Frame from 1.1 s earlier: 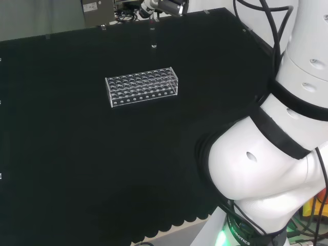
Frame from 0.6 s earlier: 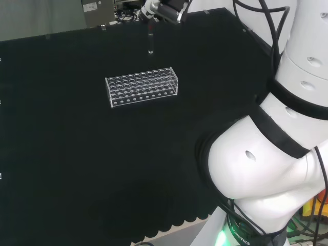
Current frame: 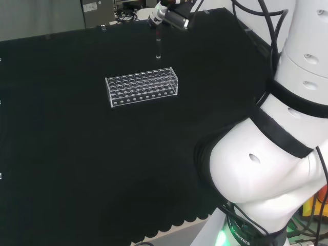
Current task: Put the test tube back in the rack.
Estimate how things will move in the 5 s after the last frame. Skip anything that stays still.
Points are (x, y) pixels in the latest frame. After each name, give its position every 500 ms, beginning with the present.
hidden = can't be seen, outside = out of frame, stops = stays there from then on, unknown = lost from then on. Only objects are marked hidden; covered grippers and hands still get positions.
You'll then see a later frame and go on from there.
clear glass test tube: (158, 39) (155, 46) (151, 52) (149, 58) (152, 62) (152, 63) (153, 64) (153, 65) (153, 67) (154, 72) (154, 76)
robot's hand: (153, 23) (147, 31) (145, 39) (144, 47) (147, 49) (148, 50) (148, 51) (149, 53) (149, 55) (150, 61) (149, 67)

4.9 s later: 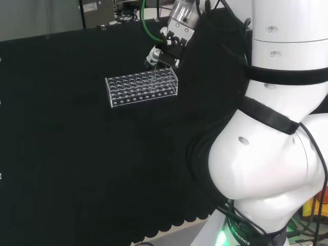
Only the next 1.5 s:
robot's hand: (150, 65) (148, 71) (149, 71) (150, 61)

